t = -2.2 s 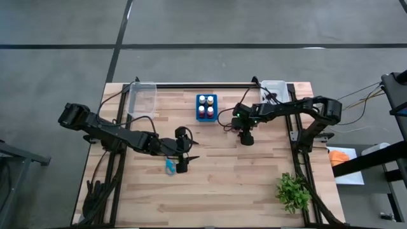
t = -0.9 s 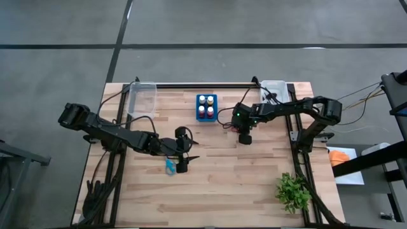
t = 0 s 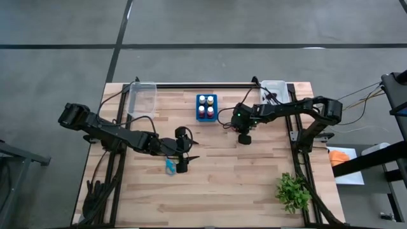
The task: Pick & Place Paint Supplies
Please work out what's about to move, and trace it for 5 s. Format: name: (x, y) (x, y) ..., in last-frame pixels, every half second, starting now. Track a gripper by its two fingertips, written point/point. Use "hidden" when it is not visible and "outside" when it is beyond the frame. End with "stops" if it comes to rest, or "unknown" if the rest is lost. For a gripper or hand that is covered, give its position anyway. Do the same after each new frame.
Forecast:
red-handled scissors: hidden hidden hidden (226, 132) (224, 137) (219, 144) (218, 148) (215, 152) (212, 157) (209, 161) (209, 163)
robot's left gripper: (199, 144)/(199, 157) (199, 144)/(199, 157) (198, 144)/(199, 157) (198, 144)/(198, 157) (198, 150)/(196, 162) (201, 156)/(198, 167) (209, 154)/(207, 162) (210, 158)/(208, 166) (210, 164)/(207, 172) stops
robot's right gripper: (236, 131)/(236, 131) (236, 131)/(236, 131) (235, 130)/(235, 130) (231, 134)/(231, 134) (223, 142)/(223, 142) (218, 152)/(218, 152) (218, 153)/(218, 153) (219, 163)/(219, 163) (211, 165)/(211, 165) (211, 169)/(211, 169) (210, 171)/(210, 171)

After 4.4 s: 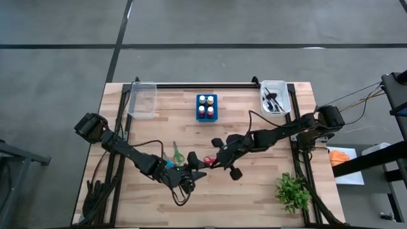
red-handled scissors: (209, 161) (209, 163) (208, 165) (208, 166) (208, 166) (209, 165) (209, 164) (207, 163) (192, 144) (175, 125) (160, 109)
robot's left gripper: (210, 166)/(207, 174) (210, 166)/(206, 174) (209, 167)/(207, 174) (208, 167)/(208, 168) (209, 167)/(208, 168) (208, 166)/(208, 167) (208, 166)/(208, 167) (206, 165)/(205, 166) (191, 147)/(191, 148) (170, 127)/(170, 128) (160, 107)/(160, 107)
robot's right gripper: (211, 168)/(211, 168) (210, 170)/(210, 170) (210, 171)/(210, 171) (211, 172)/(211, 172) (211, 172)/(211, 172) (211, 172)/(211, 171) (214, 175)/(209, 167) (215, 176)/(210, 166) stops

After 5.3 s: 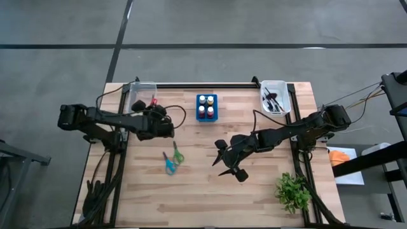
red-handled scissors: (153, 102) (146, 101) (145, 102) (143, 103) (144, 104) (144, 105) stops
robot's left gripper: (154, 102)/(155, 103) (148, 102)/(148, 102) (144, 102)/(145, 103) (143, 103)/(144, 104) (143, 103)/(144, 104) (142, 103)/(145, 104) (142, 103)/(146, 105) (154, 111)/(158, 114) (180, 139)/(181, 143) (189, 164)/(186, 169) (180, 163)/(178, 168)

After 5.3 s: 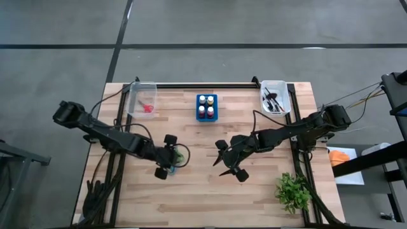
robot's left gripper: (181, 157)/(179, 162) (181, 156)/(179, 161) (178, 155)/(176, 160) (177, 154)/(176, 159) (175, 153)/(175, 158) (172, 150)/(173, 155) (171, 153)/(173, 157) (175, 157)/(176, 161) (184, 159)/(182, 164) stops
robot's right gripper: (219, 175)/(214, 166) (227, 168)/(222, 158) (250, 153)/(247, 142) (257, 151)/(254, 140) (261, 149)/(259, 138) stops

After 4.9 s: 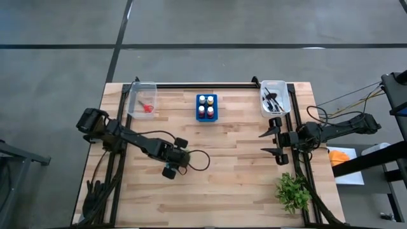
green-handled scissors: hidden hidden hidden hidden hidden hidden (185, 133) (195, 138) (195, 138) (195, 138) hidden
robot's left gripper: (184, 158)/(182, 162) (182, 158)/(181, 162) (183, 160)/(182, 161) (183, 160)/(183, 160) (182, 157)/(182, 157) (182, 150)/(182, 150) (179, 130)/(179, 130) (177, 130)/(177, 130) (190, 140)/(189, 143) (194, 144)/(191, 150) (194, 142)/(191, 148)

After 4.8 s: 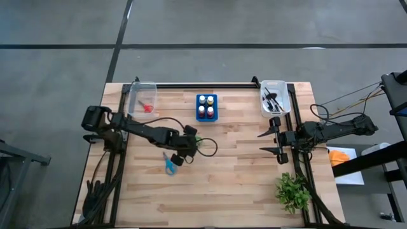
robot's left gripper: (194, 143)/(191, 149) (194, 143)/(191, 148) (194, 142)/(192, 146) (193, 143)/(191, 147) (193, 143)/(192, 145) (194, 145)/(194, 145) (191, 144)/(191, 144) (189, 145)/(189, 145) (187, 145)/(187, 146) stops

